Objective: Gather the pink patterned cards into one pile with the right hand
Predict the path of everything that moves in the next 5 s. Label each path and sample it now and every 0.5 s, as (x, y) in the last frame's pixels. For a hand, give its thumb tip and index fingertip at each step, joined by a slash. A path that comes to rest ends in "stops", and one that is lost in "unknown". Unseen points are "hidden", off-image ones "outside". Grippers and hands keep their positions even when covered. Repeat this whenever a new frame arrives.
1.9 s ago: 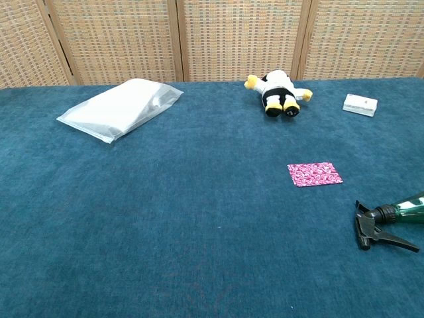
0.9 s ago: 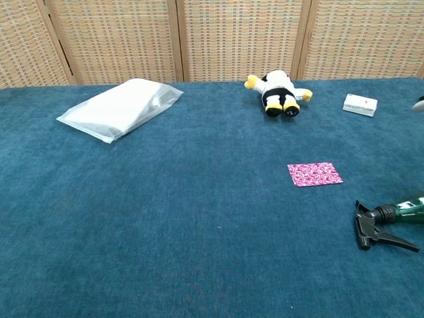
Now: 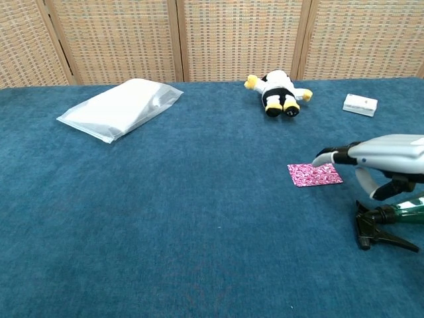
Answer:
pink patterned card: (315, 174) (317, 173) (336, 164) (353, 158) (362, 155) stops
pink patterned card: (315, 174) (315, 174) (323, 170) (323, 170) (324, 170) (328, 172) (328, 183) (313, 212) (307, 221) stops
silver five-fingered robot hand: (359, 170)/(313, 165) (339, 188)/(298, 183) (354, 176)/(315, 169) (363, 158)/(326, 153) (359, 153)/(320, 149) (350, 171)/(312, 166) (345, 189)/(306, 187) (339, 219)/(290, 213) (324, 218)/(275, 169) (325, 192)/(298, 155) (322, 181)/(306, 151)

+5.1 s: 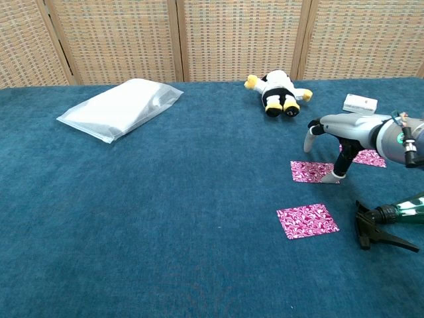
pink patterned card: (315, 172) (315, 172) (315, 172) (315, 172) (315, 172) (315, 172) (315, 168) (309, 177) (313, 201) (314, 215) (323, 219)
silver five-fingered robot hand: (321, 180)/(306, 151) (318, 184)/(304, 155) (320, 185)/(307, 159) (318, 186)/(307, 162) (319, 186)/(307, 162) (319, 184)/(307, 162) (319, 179)/(309, 156) (317, 189)/(302, 164) (324, 212)/(303, 186) (325, 228)/(302, 201) (333, 231)/(308, 204)

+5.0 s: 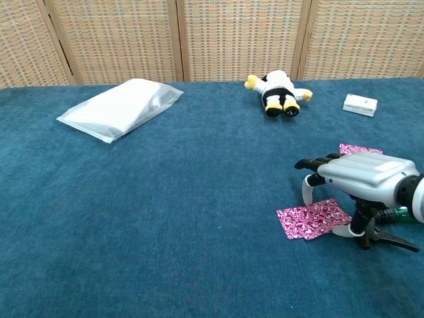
silver five-fingered robot hand: (333, 231)/(308, 204) (335, 235)/(305, 203) (330, 229)/(301, 197) (337, 162)/(321, 131) (358, 153)/(354, 128) (354, 158)/(353, 135) (355, 164)/(355, 142) (356, 166)/(356, 145) (356, 166)/(356, 145) stops

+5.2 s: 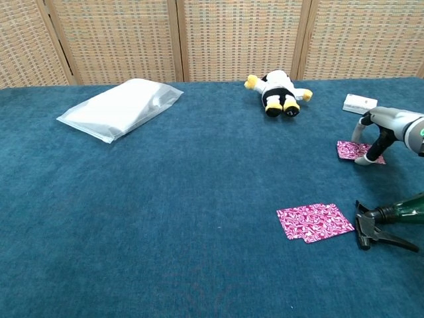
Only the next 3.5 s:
pink patterned card: (361, 152) (339, 156) (320, 176) (325, 205) (324, 213) (323, 217) (323, 219) (320, 217)
silver five-fingered robot hand: (355, 162)/(354, 142) (337, 166)/(331, 145) (322, 191)/(310, 164) (329, 221)/(313, 192) (329, 230)/(311, 201) (326, 233)/(310, 204) (328, 238)/(311, 207) (323, 235)/(307, 204)

